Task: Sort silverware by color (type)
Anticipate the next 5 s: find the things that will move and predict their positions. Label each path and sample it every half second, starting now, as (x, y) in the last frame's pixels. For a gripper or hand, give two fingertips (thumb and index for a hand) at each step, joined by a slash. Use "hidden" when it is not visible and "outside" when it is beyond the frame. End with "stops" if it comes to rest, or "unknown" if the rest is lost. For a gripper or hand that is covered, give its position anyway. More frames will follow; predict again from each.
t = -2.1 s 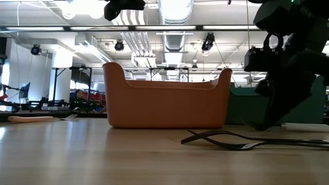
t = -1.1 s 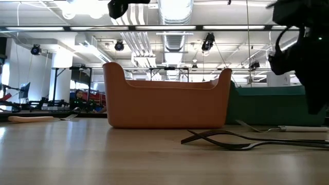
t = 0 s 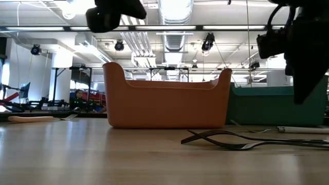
white-handled fork: (284, 129) (284, 129) (284, 129) (284, 129) (288, 130) (274, 101) (255, 64) (254, 59) (276, 94) hidden hidden
robot's left gripper: (144, 15)/(144, 15) (132, 15)/(132, 15) (135, 15)/(135, 15) (136, 16)/(136, 16) (137, 16)/(137, 16) (136, 16)/(136, 16) outside outside outside outside (127, 9)/(127, 9)
robot's right gripper: (302, 103)/(302, 103) (324, 111)/(323, 111) (296, 110)/(288, 109) (296, 137)/(289, 133) (310, 145)/(308, 144) (310, 110)/(308, 110) (268, 40)/(267, 41) (245, 60)/(245, 60) (274, 97)/(274, 97) (253, 101)/(253, 101) (238, 78)/(238, 78)

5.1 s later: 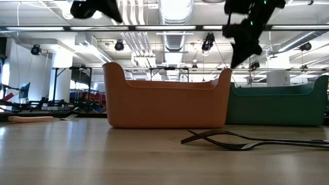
pink-handled fork: (41, 119) (41, 119) (41, 119) (41, 119) (42, 119) (67, 102) (108, 75) (143, 56) (154, 77) hidden hidden
robot's left gripper: (122, 20)/(122, 20) (76, 71)/(76, 71) (57, 101)/(57, 101) (51, 105)/(55, 107) (46, 119)/(51, 121) (50, 119)/(51, 119) (94, 82)/(95, 82) (147, 51)/(147, 50) (157, 75)/(158, 75) (157, 90)/(157, 90) (157, 93)/(158, 93)
robot's right gripper: (232, 68)/(232, 68) (221, 42)/(221, 42) (221, 46)/(221, 47) (213, 54)/(213, 54) (212, 60)/(212, 60) (211, 59)/(212, 59) (212, 56)/(213, 56) (216, 47)/(216, 47) stops

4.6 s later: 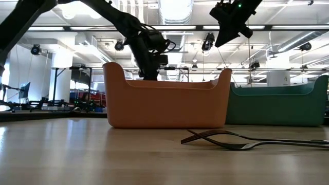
hand on the left: outside outside outside outside outside (9, 69)/(23, 72) (8, 63)/(13, 65) (29, 51)/(35, 48) (26, 53)/(28, 55) (50, 64)/(51, 68) (47, 65)/(49, 69)
hand on the right: outside outside outside (27, 112)/(30, 115) (42, 112)/(45, 115) (60, 112)/(63, 116) (89, 112)/(93, 116) outside outside outside outside
robot's left gripper: (157, 91)/(158, 91) (157, 93)/(158, 93) (159, 73)/(160, 72) (155, 47)/(157, 45) (155, 30)/(157, 27) (137, 35)/(139, 31) (135, 32)/(137, 28) (136, 31)/(137, 28) (141, 30)/(142, 27) (143, 37)/(145, 33) (143, 36)/(145, 33)
robot's right gripper: (216, 46)/(217, 46) (217, 46)/(217, 47) (220, 49)/(220, 49) (224, 50)/(225, 50) (231, 44)/(231, 44) (237, 34)/(238, 35) (293, 56)/(294, 57) outside outside outside outside

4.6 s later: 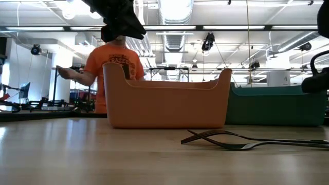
all-metal fork: hidden hidden hidden hidden (207, 19) (188, 46) (179, 76) (169, 87) (165, 87) (168, 88) hidden
hand on the left: (57, 66)/(58, 70) (45, 64)/(47, 69) (34, 63)/(36, 68) (27, 62)/(29, 67) outside (44, 58)/(51, 60) (73, 47)/(82, 47) (119, 51)/(125, 52) (152, 48)/(158, 51) (164, 52)/(170, 53) (162, 42)/(168, 43)
hand on the right: outside outside outside outside (71, 110)/(72, 116) (80, 112)/(82, 117) outside outside outside outside outside
robot's left gripper: (143, 37)/(145, 33) (143, 36)/(145, 33) (146, 33)/(148, 29) (151, 12)/(153, 7) outside outside outside outside (93, 21)/(96, 17) (59, 48)/(63, 45) (37, 48)/(41, 46)
robot's right gripper: outside outside outside (301, 44)/(301, 44) (196, 9)/(196, 10) (177, 40)/(177, 40) (179, 76)/(179, 76) (165, 90)/(165, 90) (165, 91)/(165, 91) (167, 92)/(167, 91) (165, 66)/(168, 68)

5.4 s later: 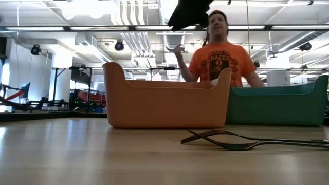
pink-handled fork: hidden hidden hidden hidden hidden hidden (48, 54) (112, 54) (144, 67) hidden hidden
hand on the left: (181, 45)/(184, 49) (181, 47)/(183, 51) (180, 49)/(181, 54) (178, 51)/(178, 55) (178, 51)/(178, 55) (178, 51)/(179, 55) (180, 50)/(180, 54) (181, 49)/(181, 53) (182, 46)/(182, 50) (201, 37)/(205, 35) (213, 32)/(219, 26)
hand on the right: outside outside outside outside outside outside (230, 40)/(228, 34) (223, 32)/(222, 25) (224, 29)/(225, 23) (221, 32)/(218, 26) (217, 33)/(212, 27)
robot's left gripper: outside outside outside outside outside outside (34, 44)/(36, 43) (122, 53)/(122, 53) (150, 61)/(151, 61) (162, 75)/(162, 75) (160, 86)/(160, 86)
robot's right gripper: (170, 27)/(173, 31) (170, 25)/(173, 29) (170, 23)/(173, 28) (170, 24)/(173, 28) (170, 24)/(173, 28) (171, 25)/(174, 28) (176, 12)/(178, 16) outside/(186, 1) (189, 1)/(191, 4) stops

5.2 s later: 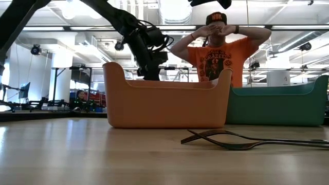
hand on the left: (213, 32)/(219, 26) (210, 29)/(214, 24) (207, 27)/(209, 21) (205, 23)/(205, 17) (205, 21)/(205, 16) (206, 23)/(207, 18) (209, 31)/(211, 27) outside outside outside outside
hand on the right: (218, 32)/(213, 27) (222, 29)/(218, 24) (226, 26)/(223, 21) (224, 22)/(214, 20) (225, 20)/(219, 16) (227, 22)/(223, 18) (228, 32)/(224, 28) outside outside outside outside
robot's left gripper: (160, 88)/(160, 88) (159, 90)/(160, 90) (158, 89)/(160, 89) (156, 51)/(159, 49) (154, 13)/(157, 7) (143, 4)/outside stops
robot's right gripper: (189, 2)/(191, 6) (189, 2)/(191, 6) (189, 2)/(191, 6) outside/(194, 3) outside/(191, 1) outside outside (319, 53)/(307, 57) (266, 113)/(260, 113) (262, 123)/(252, 122) (270, 147)/(261, 143)

